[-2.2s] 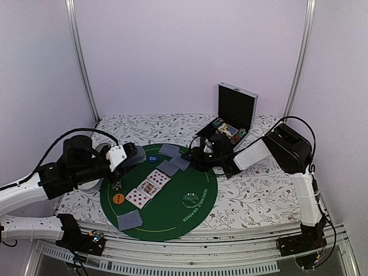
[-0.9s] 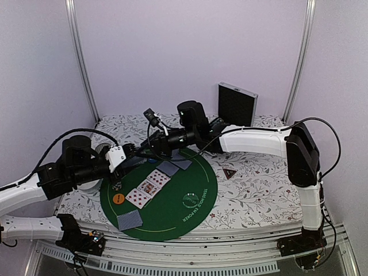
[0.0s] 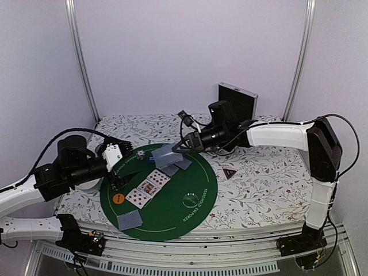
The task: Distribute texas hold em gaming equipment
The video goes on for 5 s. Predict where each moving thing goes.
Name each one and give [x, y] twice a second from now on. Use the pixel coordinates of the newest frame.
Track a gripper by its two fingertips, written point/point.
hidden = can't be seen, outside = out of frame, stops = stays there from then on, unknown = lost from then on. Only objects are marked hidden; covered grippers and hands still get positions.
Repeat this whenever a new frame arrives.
blue-backed card deck: [167, 156] [213, 204] [215, 204] stops
robot's right gripper: [174, 150]/[175, 150] [218, 197]/[219, 197] [218, 197]/[220, 198] [221, 189]/[230, 188] [218, 168]/[237, 161] [224, 177]/[241, 169] [225, 176]/[237, 171] [224, 176]/[239, 169] [224, 172]/[238, 165] [225, 171]/[236, 165] [221, 173]/[231, 167]

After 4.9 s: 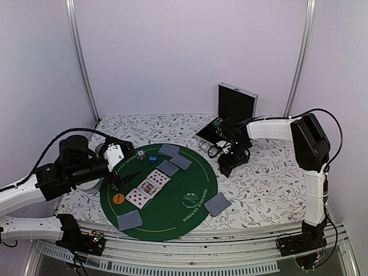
black and red triangular marker: [227, 172] [209, 163] [197, 172] [184, 181] [171, 189] [168, 190] [168, 190] hidden hidden hidden hidden
robot's left gripper: [130, 144]/[142, 171] [131, 144]/[142, 172] [141, 161]/[146, 185] [157, 175]/[156, 192] [162, 180]/[159, 196] [163, 184]/[161, 190] [159, 185]/[159, 188] [134, 155]/[134, 157] [120, 163]/[121, 164] [112, 165]/[113, 167] [113, 162]/[119, 172]
robot's right gripper: [222, 173]/[232, 167] [207, 165]/[217, 160] [178, 171]/[186, 165] [168, 186]/[175, 179] [165, 191]/[170, 184] [162, 192]/[167, 184] [163, 189]/[173, 176] [190, 154]/[204, 145] [192, 157]/[205, 147] stops

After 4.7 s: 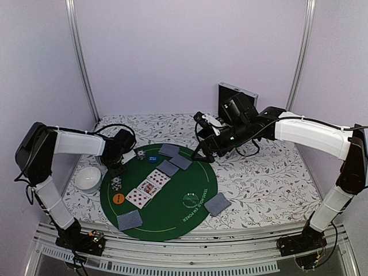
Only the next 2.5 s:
robot's left gripper: [112, 165]/[114, 169] [114, 158]/[122, 168] [88, 122]/[108, 127] [72, 148]/[91, 142] [74, 147]/[94, 144] [78, 143]/[99, 141]
robot's right gripper: [192, 158]/[205, 148] [191, 159]/[204, 149] [244, 127]/[260, 126] [285, 147]/[305, 150] [278, 149]/[298, 148] [277, 142]/[295, 140]

